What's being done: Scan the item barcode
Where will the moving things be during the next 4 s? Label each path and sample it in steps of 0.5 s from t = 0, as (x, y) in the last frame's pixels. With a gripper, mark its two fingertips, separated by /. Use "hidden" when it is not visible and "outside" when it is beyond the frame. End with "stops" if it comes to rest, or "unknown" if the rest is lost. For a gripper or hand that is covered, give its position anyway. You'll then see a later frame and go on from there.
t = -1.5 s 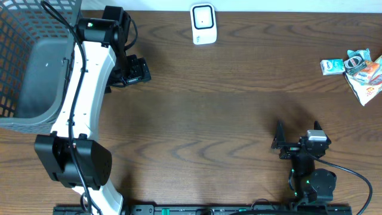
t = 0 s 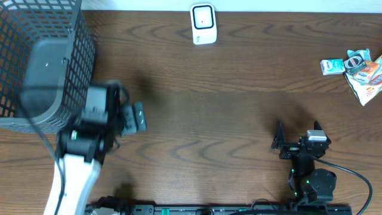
robot's left gripper: (108, 116)/(140, 113) (103, 137)/(134, 135) (103, 129)/(135, 129) (107, 116)/(139, 120) (113, 119)/(144, 124) stops

